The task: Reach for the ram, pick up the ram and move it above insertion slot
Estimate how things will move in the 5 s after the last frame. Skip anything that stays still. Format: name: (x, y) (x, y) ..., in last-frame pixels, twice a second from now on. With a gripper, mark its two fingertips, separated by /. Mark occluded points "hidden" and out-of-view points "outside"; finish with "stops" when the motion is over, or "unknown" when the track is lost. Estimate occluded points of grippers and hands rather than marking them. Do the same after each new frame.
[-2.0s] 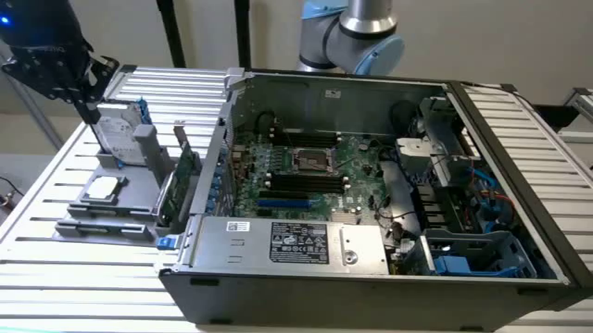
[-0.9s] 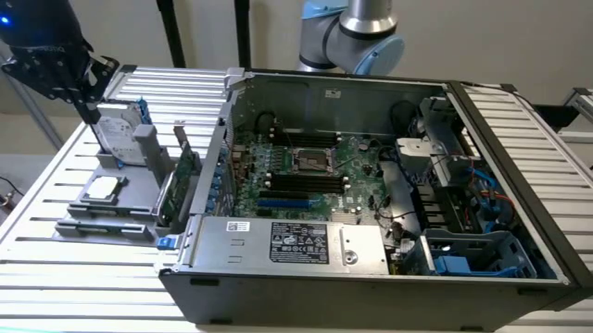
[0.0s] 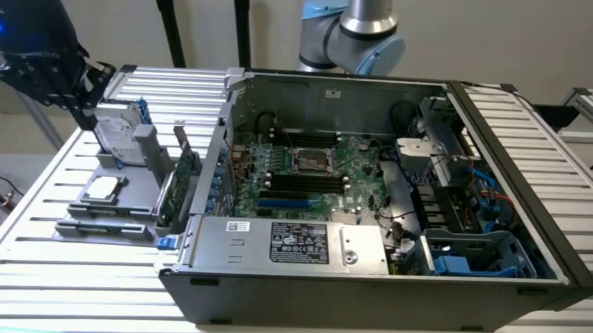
gripper: (91, 128)/(91, 128) (85, 137)/(85, 137) (79, 147)/(79, 147) (74, 156)/(74, 156) stops

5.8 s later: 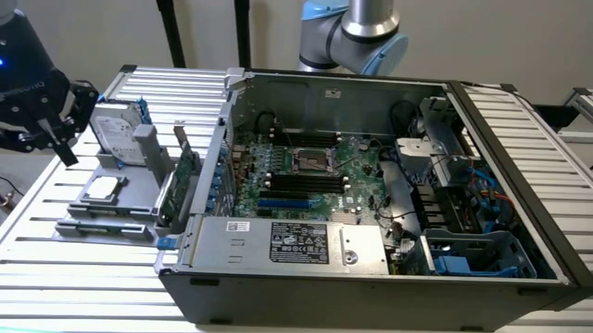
gripper: (71, 161)/(71, 161) (71, 162)/(71, 162) (71, 163)/(71, 163) (71, 163)/(71, 164) (71, 164)/(70, 164) (71, 165)/(70, 165) (71, 165)/(70, 166) (70, 166)/(70, 166) (72, 164)/(69, 168) (77, 159)/(65, 174) (81, 162)/(66, 180)

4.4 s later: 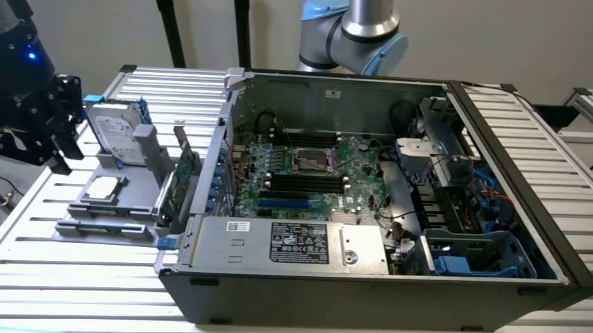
gripper: (76, 159)/(65, 173) (80, 161)/(65, 179) (83, 166)/(69, 184) (86, 170)/(72, 188) (89, 175)/(75, 193) (91, 180)/(78, 198) (93, 185)/(81, 203) (96, 189)/(83, 207) (98, 193)/(86, 211) (101, 197)/(89, 215) (102, 201)/(91, 219)

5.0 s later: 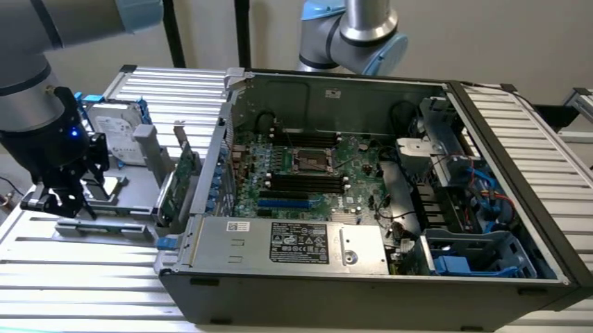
gripper: (102, 201)/(91, 219) (104, 204)/(92, 222) (104, 208)/(93, 225) (106, 211)/(95, 229) (108, 214)/(97, 232) (110, 217)/(99, 235) (111, 220)/(101, 238) (112, 221)/(102, 238) (112, 220)/(102, 237) (110, 224)/(105, 234) (110, 225)/(105, 233)

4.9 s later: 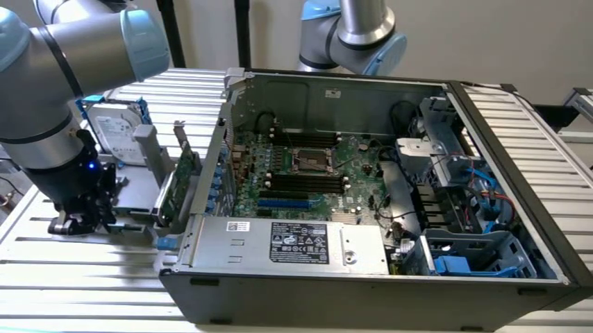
green RAM stick: (103, 229) (103, 229) (103, 229) (102, 228) (101, 226) (99, 222) (96, 218) (93, 212) (90, 204) (86, 195) (82, 185)
gripper: (110, 224)/(105, 233) (108, 228)/(107, 230) (108, 228)/(107, 230) (108, 228)/(107, 229) (106, 226)/(105, 227) (104, 222)/(103, 224) (101, 219)/(100, 220) (97, 213)/(96, 214) (93, 204)/(92, 206) (90, 195)/(89, 196) (89, 185)/(88, 186)

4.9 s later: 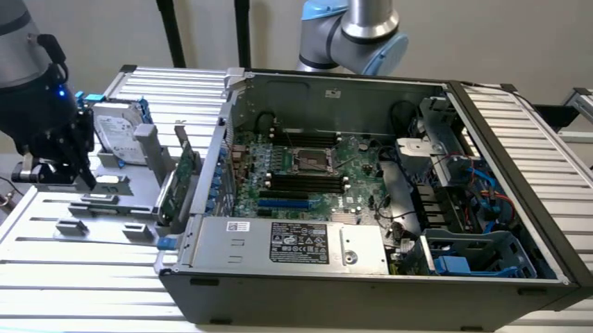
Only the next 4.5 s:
green RAM stick: (83, 187) (80, 176) (79, 166) (81, 155) (87, 144) (105, 140) (123, 135) (141, 131) (158, 130) (174, 128)
gripper: (89, 187)/(88, 188) (88, 176)/(87, 177) (88, 164)/(87, 166) (90, 151)/(89, 153) (100, 143)/(99, 144) (117, 138)/(116, 140) (135, 133)/(134, 134) (153, 129)/(152, 131) (171, 128)/(170, 130) (187, 127)/(186, 128)

